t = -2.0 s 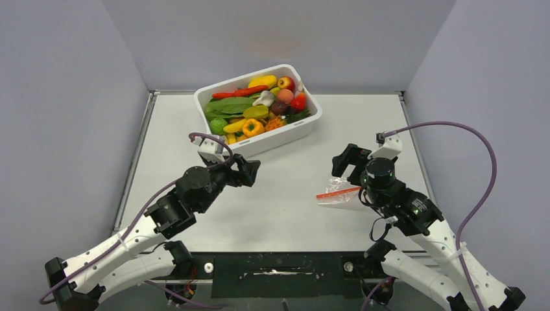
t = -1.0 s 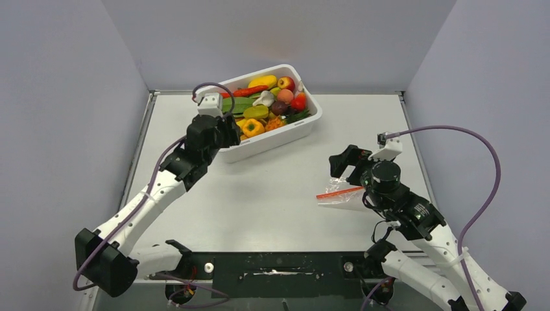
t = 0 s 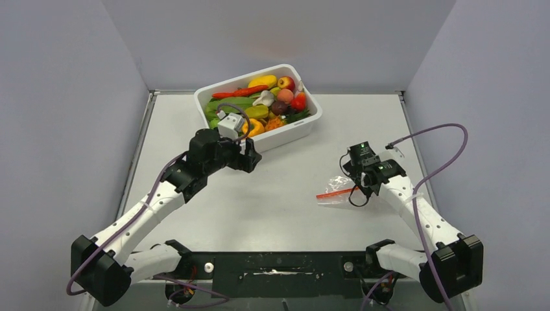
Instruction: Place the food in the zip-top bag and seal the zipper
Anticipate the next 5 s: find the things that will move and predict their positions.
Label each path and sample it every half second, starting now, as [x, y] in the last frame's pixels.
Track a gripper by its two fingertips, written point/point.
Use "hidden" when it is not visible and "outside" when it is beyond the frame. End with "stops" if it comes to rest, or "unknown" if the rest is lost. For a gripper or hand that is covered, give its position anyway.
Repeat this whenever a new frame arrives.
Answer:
clear zip-top bag with orange zipper: [358, 189] [358, 189] [358, 189] [360, 186] [363, 178] [354, 162] [326, 159] [295, 168] [289, 174] [287, 174] [283, 173]
robot's left gripper: [242, 148]/[260, 156] [240, 156]/[258, 166] [239, 156]/[257, 166] [239, 156]/[256, 166] [238, 157]/[256, 166] [249, 163]/[263, 168] [272, 162]/[279, 164] [282, 158]/[285, 160] [286, 162]/[288, 165] [284, 165]/[284, 165] [269, 159]/[269, 159]
robot's right gripper: [352, 171]/[361, 182] [359, 182]/[362, 190] [360, 187]/[363, 196] [364, 191]/[364, 191] [373, 182]/[373, 182] [367, 154]/[367, 154] [328, 149]/[328, 149] [297, 163]/[297, 163] [290, 168]/[290, 168] [288, 169]/[288, 169] [295, 166]/[295, 165]

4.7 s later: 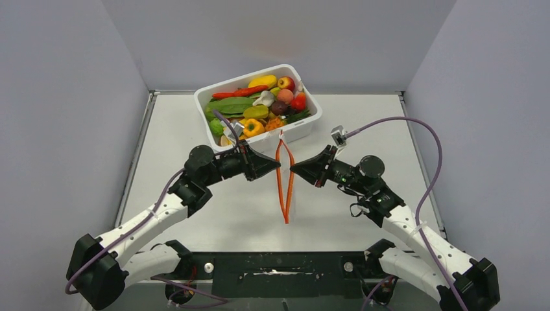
clear zip-top bag with orange zipper: [286, 174] [281, 171] [279, 167] [272, 159] [268, 153] [270, 154] [272, 154] [274, 150] [283, 151] [312, 154] [346, 157]
robot's left gripper: [279, 162]/[279, 162] [266, 160]/[266, 160] [267, 157]/[267, 157] [260, 144]/[260, 144] [259, 149]/[259, 149] [259, 151]/[259, 151] [254, 155]/[254, 155] [247, 153]/[247, 153] [253, 154]/[253, 154] [254, 153]/[264, 156] [241, 138]/[252, 139]
robot's right gripper: [291, 166]/[291, 166] [293, 162]/[298, 161] [273, 168]/[286, 166] [262, 161]/[277, 158] [260, 160]/[276, 157] [257, 159]/[269, 157] [276, 154]/[282, 153] [291, 150]/[291, 150] [301, 150]/[301, 150] [322, 153]/[322, 153] [343, 153]/[343, 153]

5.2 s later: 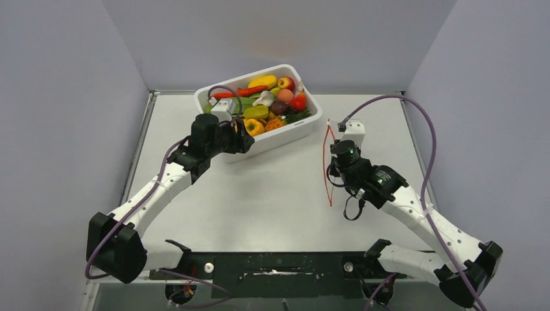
clear zip-top bag with orange zipper: [340, 164] [337, 165] [335, 166] [335, 168] [334, 169] [334, 170] [332, 168] [327, 166] [322, 166] [319, 168] [320, 171]
yellow star fruit: [256, 112] [256, 112] [256, 112] [257, 112] [259, 110] [258, 108] [262, 112] [272, 126] [286, 151] [295, 156] [295, 159]
robot's left gripper: [241, 138]/[252, 139] [242, 115]/[254, 122] [239, 102]/[251, 112] [244, 105]/[255, 116] [251, 107]/[257, 114] [248, 105]/[254, 112] [249, 113]/[257, 119] [262, 128]/[269, 134] [279, 156]/[282, 161] [290, 162]/[293, 165] [285, 163]/[291, 167]
robot's right gripper: [336, 159]/[336, 159] [330, 158]/[330, 158] [327, 156]/[327, 156] [328, 158]/[328, 158] [326, 159]/[326, 159] [326, 158]/[326, 158] [324, 157]/[324, 157] [318, 154]/[318, 154] [312, 155]/[312, 155] [305, 154]/[305, 154] [310, 156]/[310, 156]

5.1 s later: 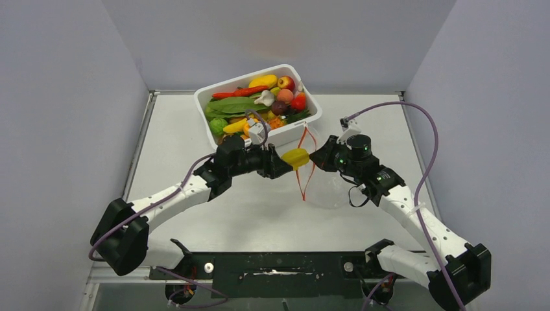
clear zip-top bag with orange zipper: [321, 171] [311, 168] [305, 165] [297, 168] [298, 165] [332, 149] [338, 153] [331, 165] [325, 174] stops
yellow star fruit: [295, 159] [292, 167] [295, 165] [295, 181] [300, 181] [332, 164] [343, 169] [338, 179] [334, 188] stops
robot's left gripper: [285, 164]/[291, 167] [282, 170]/[290, 173] [283, 168]/[290, 171] [274, 161]/[285, 166] [266, 160]/[278, 163] [254, 139]/[268, 142] [240, 121]/[254, 121] [243, 100]/[252, 100] [253, 99]/[261, 100] stops
robot's right gripper: [310, 156]/[310, 156] [299, 153]/[299, 153] [293, 153]/[293, 153] [295, 156]/[295, 156] [299, 154]/[299, 154] [339, 139]/[339, 139] [329, 159]/[329, 159] [320, 161]/[320, 161] stops

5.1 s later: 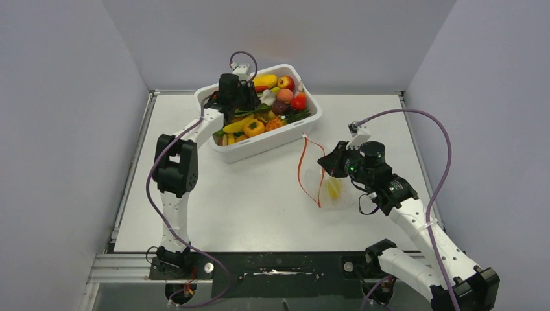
clear zip-top bag with orange zipper: [325, 174] [324, 174] [322, 174] [319, 172] [317, 169] [313, 167] [306, 169] [304, 171] stops
yellow star fruit: [333, 188] [332, 188] [329, 187] [326, 187] [326, 185] [320, 182] [313, 183] [313, 184] [314, 183] [308, 183] [307, 180]
white garlic bulb: [266, 98] [262, 100] [256, 103] [252, 113] [274, 141] [291, 162] [292, 166] [291, 172] [295, 177] [300, 184] [307, 183]
robot's left gripper: [257, 101]/[259, 101] [257, 103]/[257, 103] [245, 104]/[245, 104] [237, 114]/[237, 114] [258, 146]/[258, 146] [278, 161]/[278, 161] [277, 167]/[277, 167] [277, 171]/[277, 171] [281, 172]/[281, 172] [278, 167]/[285, 170] [264, 152]/[274, 156]
robot's right gripper: [320, 160]/[320, 160] [320, 160]/[320, 160] [320, 160]/[320, 160] [318, 158]/[318, 158] [314, 156]/[314, 156] [310, 153]/[310, 153] [305, 154]/[305, 154] [301, 156]/[301, 156] [295, 160]/[295, 160] stops

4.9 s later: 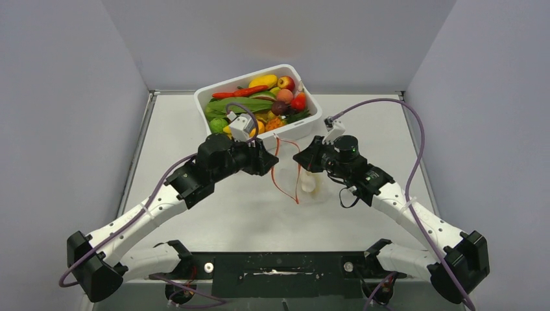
long green leafy vegetable: [238, 107] [238, 107] [238, 107] [238, 107] [238, 107] [240, 107] [241, 107] [246, 104] [252, 101] [257, 113] [270, 136]
robot's left gripper: [267, 154]/[277, 158] [239, 135]/[250, 136] [206, 124]/[222, 122] [211, 114]/[226, 113] [223, 96]/[237, 103] [234, 97]/[246, 110] [238, 106]/[241, 111] [247, 101]/[249, 104] [247, 101]/[250, 103] [244, 120]/[246, 122] [260, 141]/[262, 144]
robot's right gripper: [295, 157]/[295, 157] [303, 154]/[303, 154] [305, 156]/[305, 156] [306, 156]/[306, 156] [309, 157]/[309, 157] [312, 159]/[312, 159] [313, 159]/[313, 159] [314, 158]/[314, 158] [315, 156]/[315, 156] [320, 149]/[320, 149] [314, 150]/[314, 150]

